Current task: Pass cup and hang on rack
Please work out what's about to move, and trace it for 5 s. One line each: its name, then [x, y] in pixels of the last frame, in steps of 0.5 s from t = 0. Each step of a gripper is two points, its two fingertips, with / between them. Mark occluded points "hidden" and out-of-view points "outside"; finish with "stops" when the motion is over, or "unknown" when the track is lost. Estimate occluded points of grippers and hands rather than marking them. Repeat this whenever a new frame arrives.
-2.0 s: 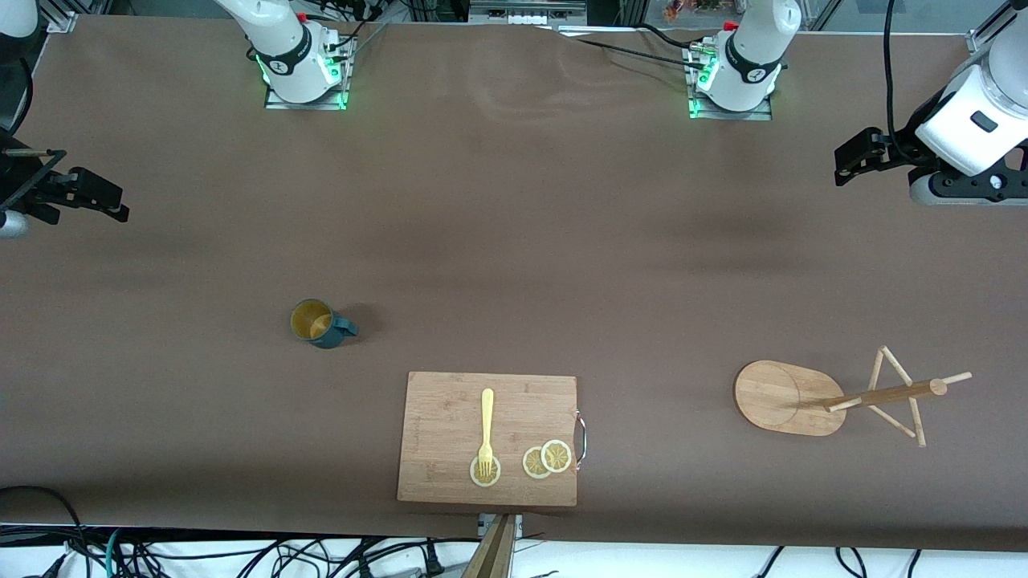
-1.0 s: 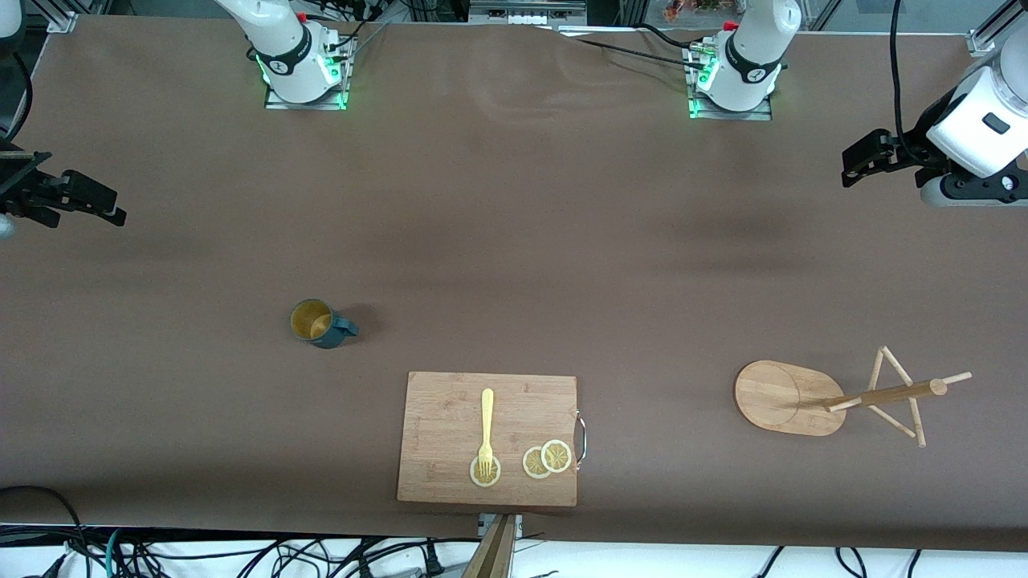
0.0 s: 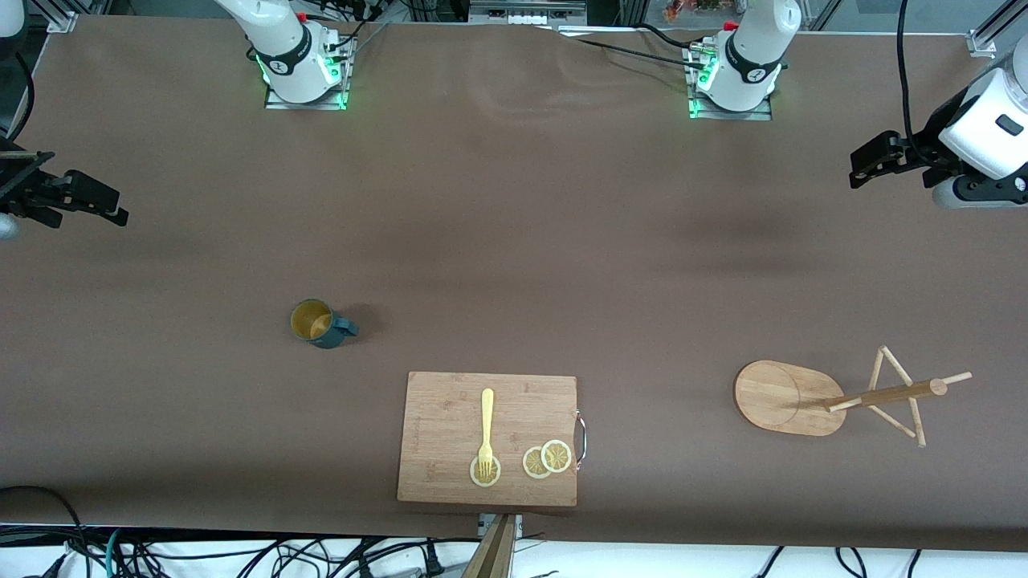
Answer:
teal mug with yellow interior: [321, 324] [321, 324] [321, 324] [321, 324] [321, 324] [321, 324] [321, 324] [335, 322] [395, 314] [454, 306] [510, 294]
robot's right gripper: [62, 222]/[123, 220] [67, 219]/[127, 217] [113, 241]/[172, 239] [186, 285]/[241, 280] [243, 308]/[293, 300] [261, 313]/[305, 308] [268, 334]/[309, 329] [292, 332]/[298, 330] [296, 336]/[298, 336] [411, 311]/[413, 310] [488, 292]/[490, 291]

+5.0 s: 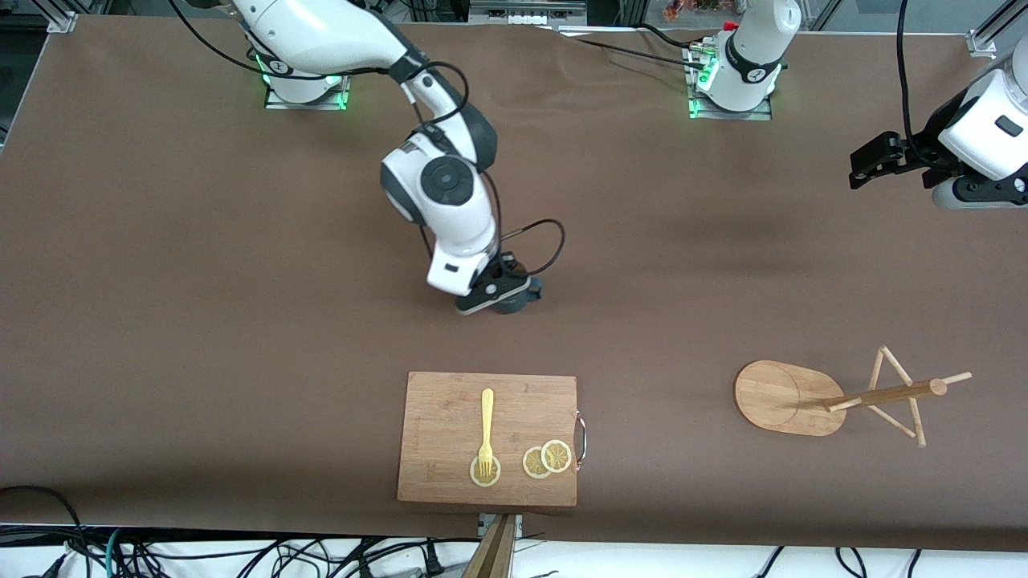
teal mug with yellow interior: [511, 294] [538, 283] stops
robot's right gripper: [488, 291]/[490, 291] [516, 279]/[517, 278] [512, 295]/[538, 279] [380, 268]/[437, 251] [222, 276]/[282, 275] [113, 261]/[169, 262] [80, 211]/[139, 213] [82, 198]/[140, 200] stops

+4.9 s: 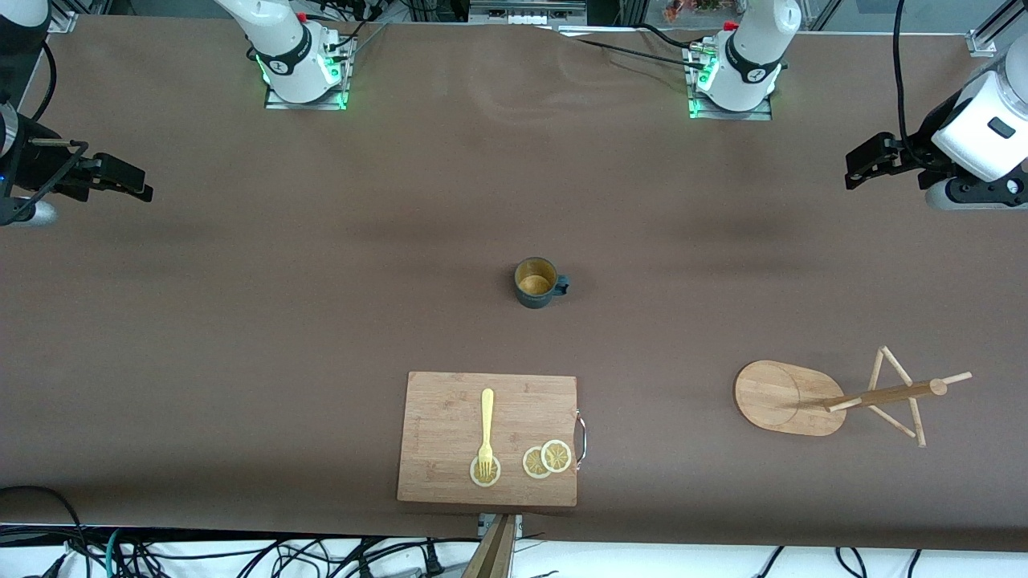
robot's left gripper: [851, 181]/[917, 181] [854, 182]/[921, 181] [853, 193]/[919, 193] [756, 235]/[814, 243] [714, 268]/[759, 284] [642, 266]/[677, 292] [634, 278]/[653, 314] [610, 277]/[620, 320] [581, 265]/[586, 308] [557, 259]/[560, 300] [550, 270]/[551, 294]

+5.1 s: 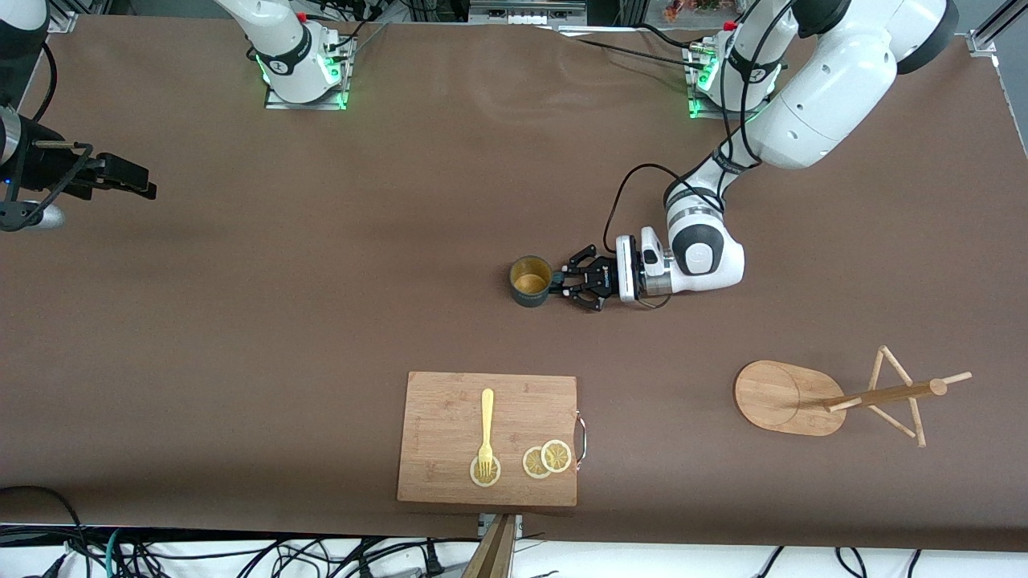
teal mug with yellow interior: [533, 281] [562, 304] [645, 299] [736, 291] [806, 282] [835, 269] [845, 300] [858, 323] [869, 336] [879, 348] [881, 355]
robot's left gripper: [549, 276]/[550, 291] [572, 298]/[574, 307] [670, 322]/[673, 331] [775, 289]/[777, 299] [812, 268]/[812, 278] [844, 251]/[840, 261] [869, 285]/[863, 293] [873, 304]/[864, 308] [886, 313]/[876, 315] [896, 330]/[885, 330] [904, 335]/[892, 334]

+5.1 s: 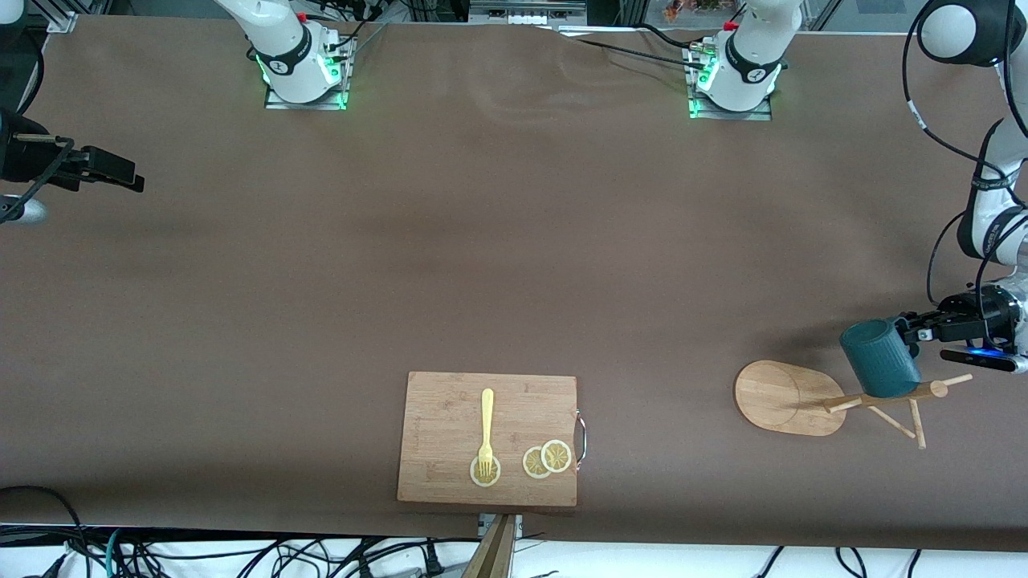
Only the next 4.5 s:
robot's left gripper: [902, 338]/[890, 336] [899, 340]/[887, 338] [930, 344]/[891, 338] [946, 333]/[904, 327] [976, 294]/[954, 297] outside [963, 213]/[1012, 222] [875, 213]/[937, 213] [904, 229]/[963, 223] [873, 219]/[935, 217]

